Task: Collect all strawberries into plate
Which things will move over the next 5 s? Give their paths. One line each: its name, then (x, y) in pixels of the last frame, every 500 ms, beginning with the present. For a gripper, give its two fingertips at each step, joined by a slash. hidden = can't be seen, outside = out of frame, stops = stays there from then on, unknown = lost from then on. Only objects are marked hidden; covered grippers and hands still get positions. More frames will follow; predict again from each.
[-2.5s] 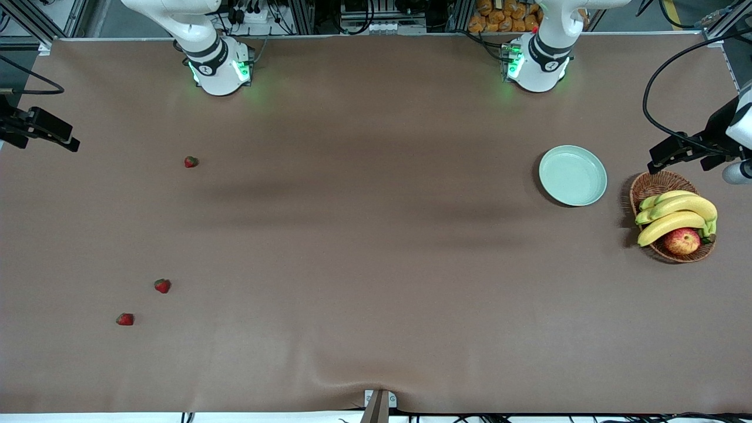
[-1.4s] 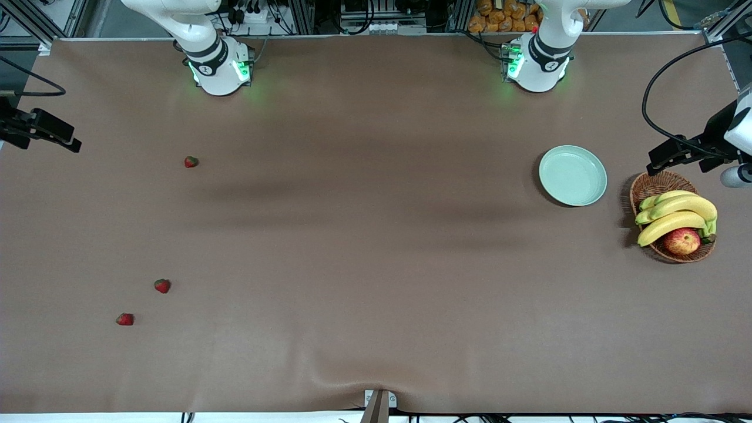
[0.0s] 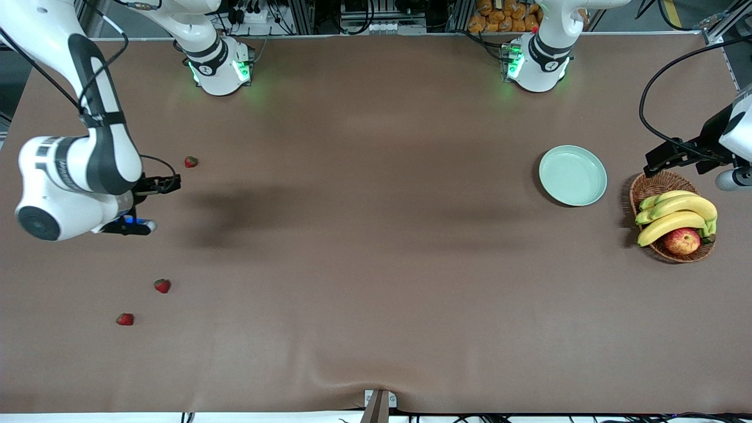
small dark red strawberry: (190, 162) (190, 162) (190, 162) (190, 162) (190, 162) (190, 162) hidden hidden (224, 219) hidden hidden
robot's right gripper: (146, 175)/(178, 177) (169, 163)/(198, 165) (176, 158)/(203, 161) (176, 160)/(203, 163) (174, 159)/(200, 162) (183, 155)/(196, 157) (184, 158)/(193, 159) (179, 183)/(189, 182) (221, 216)/(232, 214) (303, 237)/(313, 234) (374, 229)/(384, 226)

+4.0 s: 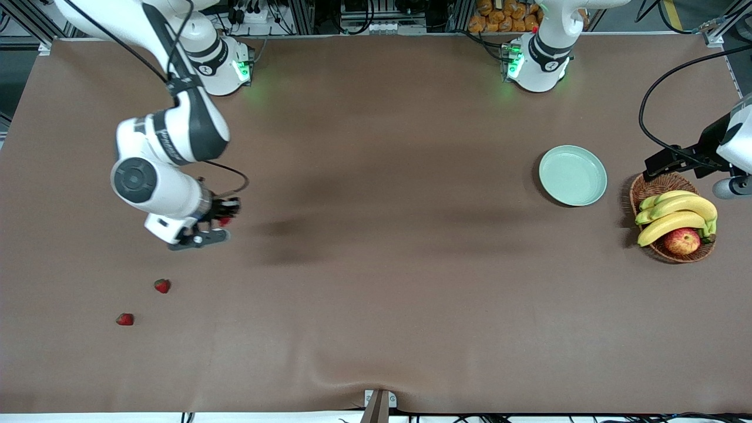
small dark red strawberry: (224, 219) hidden hidden hidden hidden (411, 233) (411, 233) (411, 233) (411, 233) hidden hidden
robot's left gripper: (647, 178)/(694, 174) (647, 178)/(694, 174) (646, 180)/(692, 175) (643, 181)/(689, 177) (629, 185)/(673, 182) (595, 200)/(637, 200) (546, 221)/(585, 224) (481, 230)/(519, 235) (447, 234)/(482, 241) (421, 236)/(454, 241) (406, 240)/(438, 244)
robot's right gripper: (219, 216)/(230, 213) (302, 237)/(312, 234) (373, 230)/(383, 226) (404, 225)/(413, 222) (399, 229)/(421, 223) (376, 235)/(407, 228) (297, 240)/(331, 240) (219, 243)/(254, 246) (148, 261)/(183, 260) (142, 281)/(174, 277) (140, 297)/(173, 286)

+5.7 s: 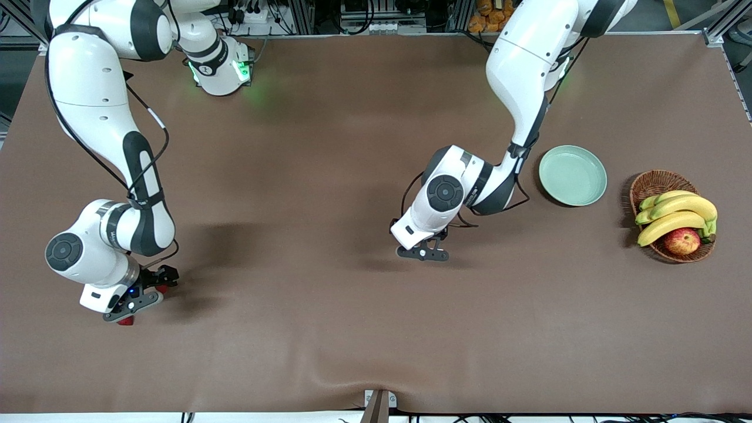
small dark red strawberry: hidden hidden hidden hidden hidden hidden hidden hidden (549, 196) (564, 187) (564, 184)
red strawberry: (162, 286) (162, 286) (163, 285) (163, 285) (163, 285) (182, 283) hidden hidden hidden hidden hidden
robot's left gripper: (399, 235)/(427, 238) (402, 234)/(425, 236) (400, 231)/(421, 233) (405, 231)/(418, 232) (409, 235)/(419, 236) (434, 235)/(445, 235) (476, 219)/(487, 219) (508, 202)/(519, 202) (540, 196)/(551, 197) (558, 184)/(568, 185) (560, 181)/(570, 182)
robot's right gripper: (141, 297)/(173, 283) (144, 295)/(175, 281) (152, 292)/(172, 283) (158, 289)/(169, 284) (160, 289)/(170, 283) (175, 287)/(186, 281) (243, 280)/(252, 273) (337, 255)/(347, 249) (381, 232)/(391, 227) (417, 205)/(427, 202) (418, 205)/(440, 198)

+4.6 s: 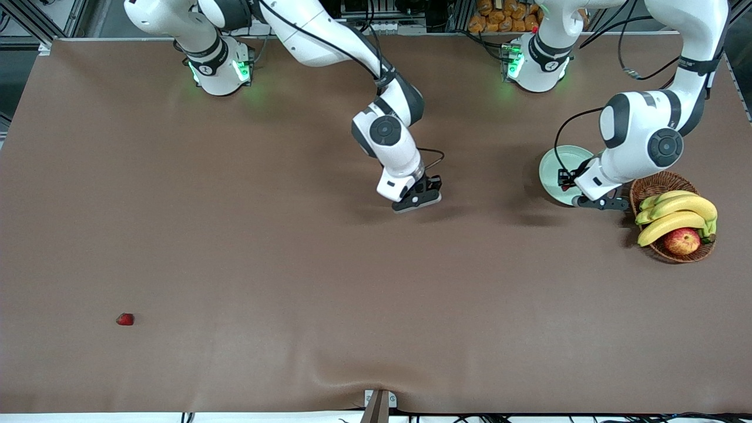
small dark red strawberry: (566, 186) (564, 183) (558, 172) (552, 162) hidden (552, 162) (552, 162) (552, 162) (552, 162) (552, 162) hidden
robot's left gripper: (560, 184)/(570, 184) (559, 181)/(571, 182) (554, 182)/(582, 185) (531, 200)/(563, 205) (473, 207)/(506, 210) (418, 201)/(450, 201) (409, 202)/(439, 201) (412, 202)/(436, 200) (416, 201)/(434, 200) (420, 202)/(430, 201) (434, 210)/(445, 209)
robot's right gripper: (419, 203)/(429, 200) (417, 205)/(441, 198) (361, 234)/(393, 229) (256, 263)/(292, 259) (162, 287)/(199, 276) (103, 287)/(138, 271) (99, 298)/(126, 273) (94, 323)/(121, 295) (97, 329)/(125, 301) (105, 331)/(133, 304) (107, 330)/(135, 305)

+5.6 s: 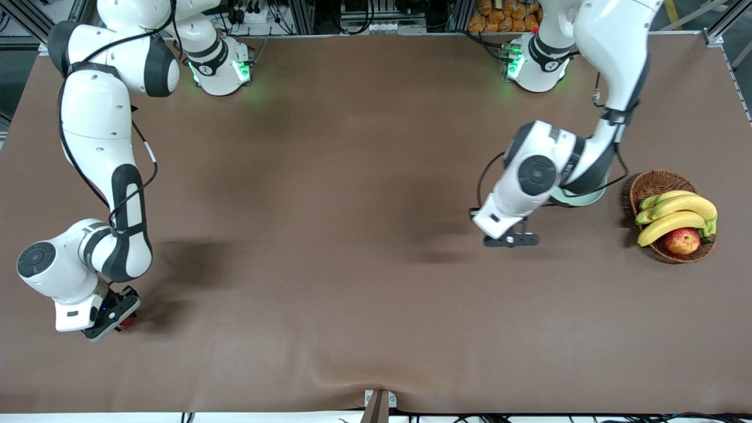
red strawberry: (127, 320) (125, 325) (148, 320) (223, 305) hidden hidden hidden hidden (441, 213) (441, 213) hidden
robot's left gripper: (484, 223)/(496, 222) (536, 217)/(548, 217) (562, 201)/(573, 201) (562, 190)/(572, 190) (557, 190)/(583, 190) (552, 202)/(584, 205) (548, 218)/(581, 222) (523, 221)/(556, 227) (494, 222)/(528, 229) (448, 210)/(480, 215) (432, 211)/(462, 214)
robot's right gripper: (117, 329)/(132, 316) (119, 332)/(130, 322) (146, 327)/(155, 316) (221, 309)/(230, 300) (321, 272)/(332, 266) (373, 244)/(385, 240) (421, 217)/(432, 215) (428, 217)/(446, 214) (378, 244)/(410, 240) (270, 261)/(304, 255) (139, 239)/(170, 232)

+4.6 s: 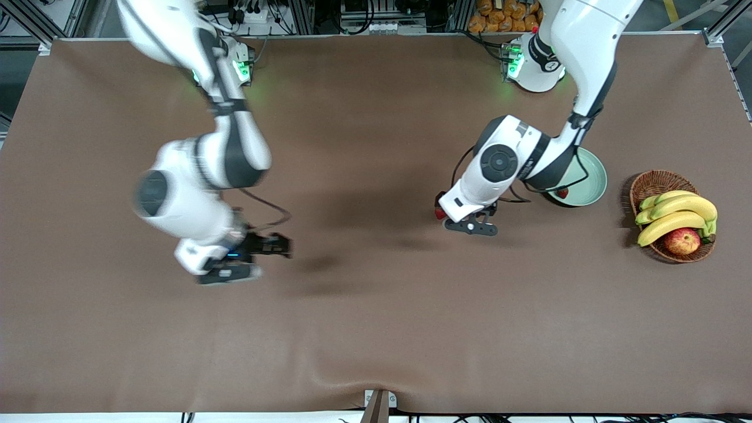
red strawberry: (441, 213) hidden hidden hidden hidden hidden hidden (579, 202) (573, 196) (580, 179) (584, 172)
robot's left gripper: (445, 209)/(476, 214) (432, 211)/(462, 214) (427, 210)/(454, 213) (432, 211)/(449, 213) (437, 214)/(447, 215) (468, 218)/(479, 218) (524, 212)/(535, 213) (575, 200)/(586, 201) (568, 195)/(578, 196) (576, 192)/(593, 195) (574, 198)/(604, 203)
robot's right gripper: (256, 260)/(290, 255) (123, 235)/(155, 228) (73, 199)/(111, 191) (65, 178)/(106, 173) (60, 160)/(102, 157) (36, 151)/(84, 149) (10, 141)/(62, 140) (20, 147)/(70, 147) (24, 148)/(72, 147) (12, 146)/(59, 149) (20, 146)/(67, 149)

